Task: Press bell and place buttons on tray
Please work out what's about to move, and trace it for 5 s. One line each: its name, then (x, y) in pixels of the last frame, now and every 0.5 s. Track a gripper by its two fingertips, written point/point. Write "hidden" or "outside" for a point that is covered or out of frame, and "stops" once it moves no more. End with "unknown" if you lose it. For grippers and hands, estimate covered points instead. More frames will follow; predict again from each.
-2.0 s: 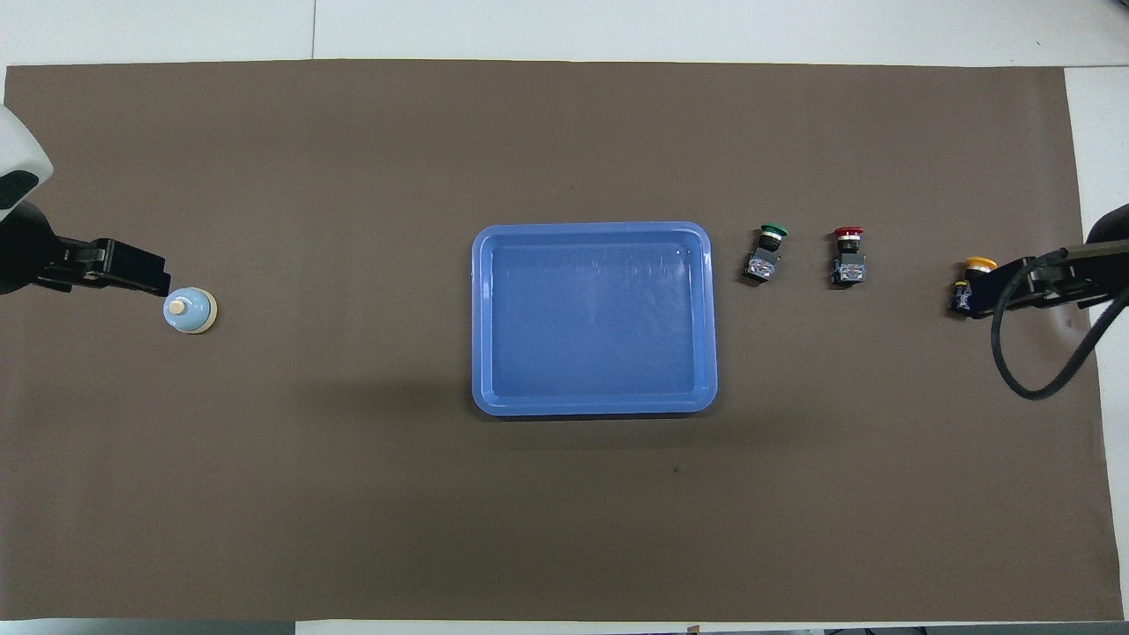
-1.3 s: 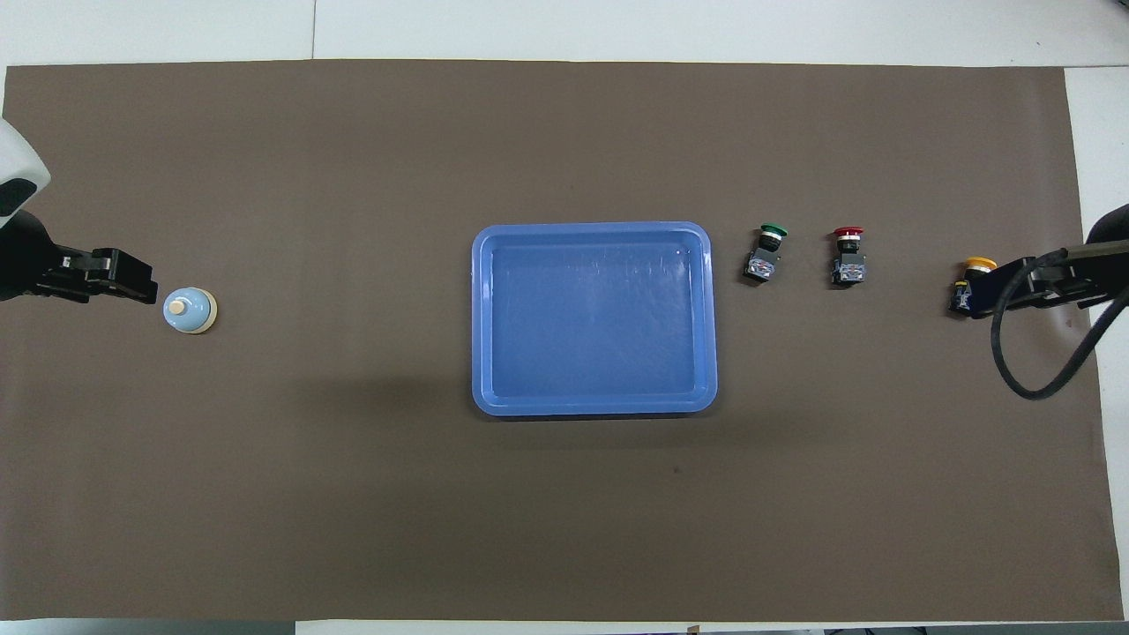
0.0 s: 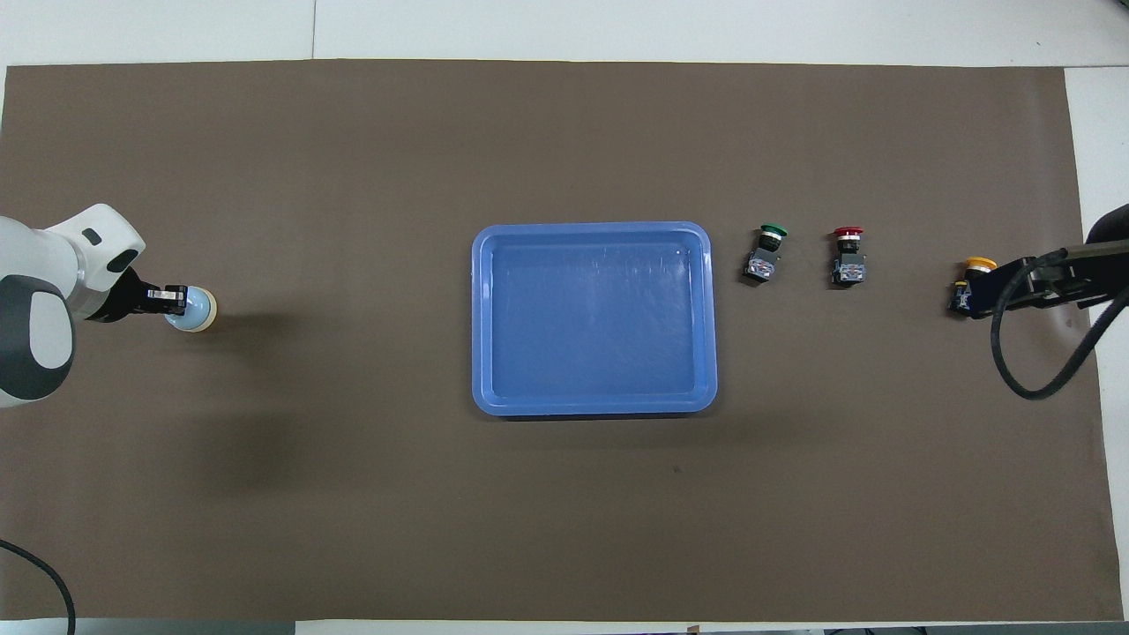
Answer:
robot's left gripper: (174, 303)/(174, 303) (170, 300)/(154, 300) (131, 311)/(47, 312) (133, 321)/(46, 324) (153, 303)/(67, 305) (167, 302)/(81, 304) (162, 297)/(75, 299) (156, 290)/(68, 292) (153, 291)/(64, 293) stops
robot's right gripper: (1080, 295)/(979, 305) (1080, 295)/(979, 305) (1080, 295)/(979, 305) (1080, 295)/(979, 305) (1080, 295)/(979, 305) (1080, 295)/(979, 305) (1080, 301)/(980, 311) (1066, 307)/(967, 315) (885, 286)/(807, 279) (802, 259)/(740, 245) (796, 261)/(736, 246)

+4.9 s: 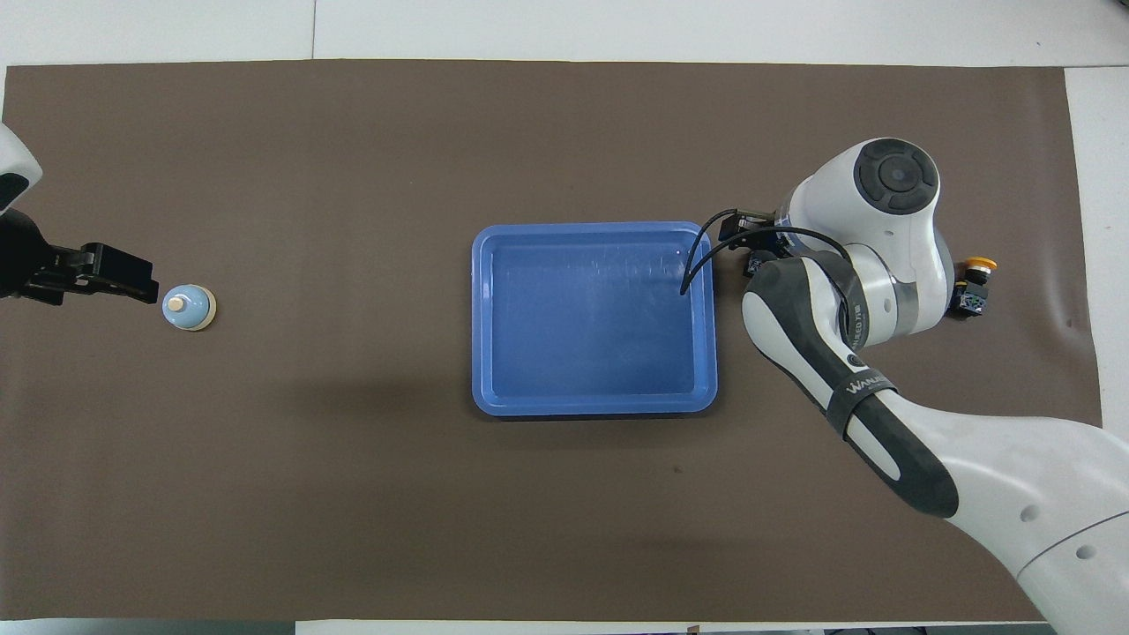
green push button: (764, 252) (764, 252) hidden hidden hidden hidden (660, 314) stops
robot's right gripper: (795, 256)/(735, 241) (788, 269)/(740, 256) (767, 261)/(741, 254) (681, 285)/(652, 283) (674, 316)/(646, 316) (681, 324)/(639, 324) (762, 284)/(690, 275) (893, 237)/(825, 230) (877, 256)/(820, 248) (853, 258)/(827, 255) (781, 243)/(751, 241)

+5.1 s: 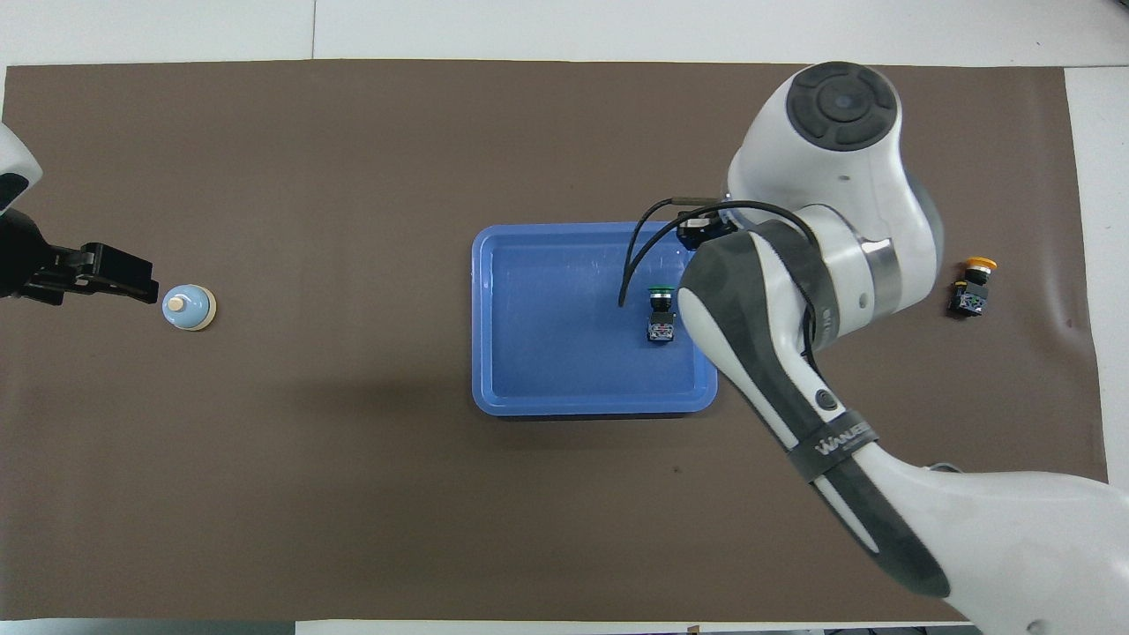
yellow push button: (972, 286) (972, 286) (972, 286) (972, 286) hidden (972, 286) (972, 286) (972, 286) (964, 280) (921, 242) hidden
robot's right gripper: (736, 253)/(706, 250) (623, 301)/(596, 299) (615, 326)/(589, 322) (642, 326)/(585, 315) (794, 254)/(722, 235) (1000, 232)/(924, 221) (1033, 271)/(965, 257) (997, 290)/(936, 277) (973, 289)/(945, 283) (921, 244)/(888, 241) (739, 270)/(706, 267)

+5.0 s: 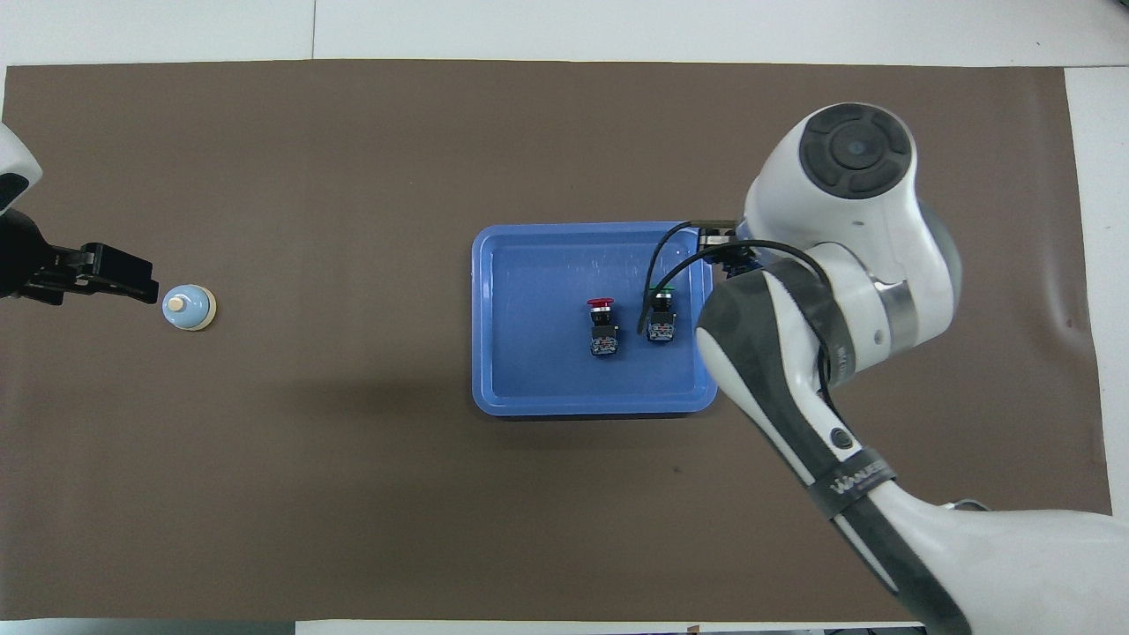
robot's right gripper: (759, 264)/(726, 261) (591, 317)/(560, 314) (556, 329)/(528, 328) (560, 343)/(513, 340) (696, 280)/(624, 269) (917, 233)/(833, 234) (1068, 299)/(963, 303) (1072, 315)/(970, 315) (1087, 310)/(984, 309) stops

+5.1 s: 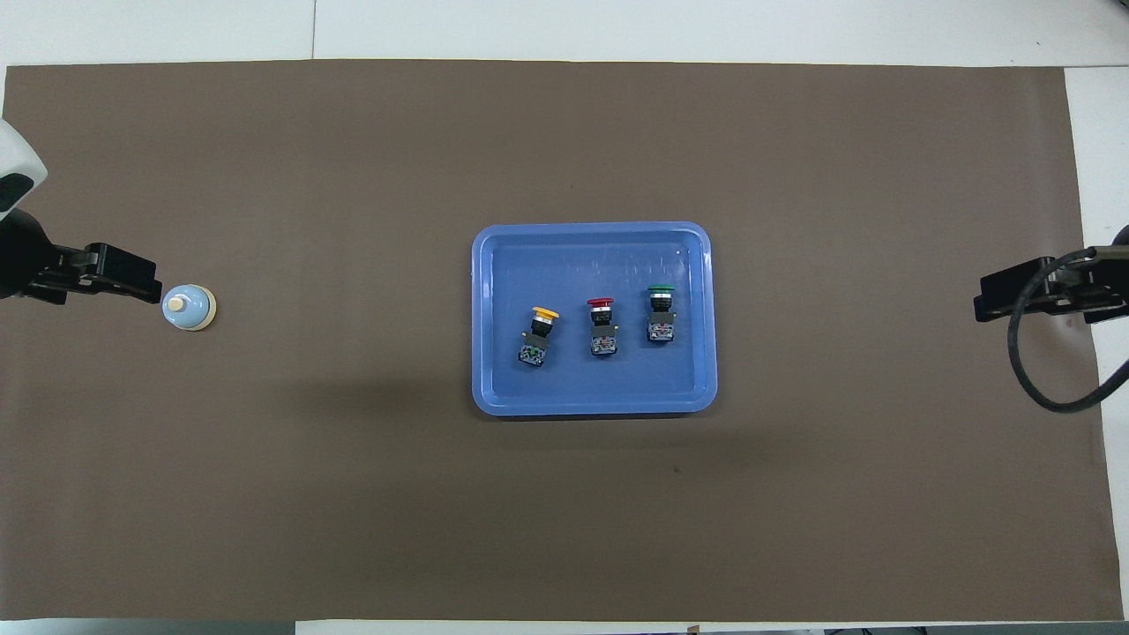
robot's left gripper: (149, 291)/(60, 293) (145, 284)/(55, 286) (134, 271)/(84, 275) (154, 294)/(153, 294) (164, 302)/(163, 302) (179, 300)/(162, 301) (153, 284)/(76, 287) (136, 309)/(49, 312) (159, 311)/(73, 312) (154, 300)/(67, 300) (152, 301)/(64, 301)

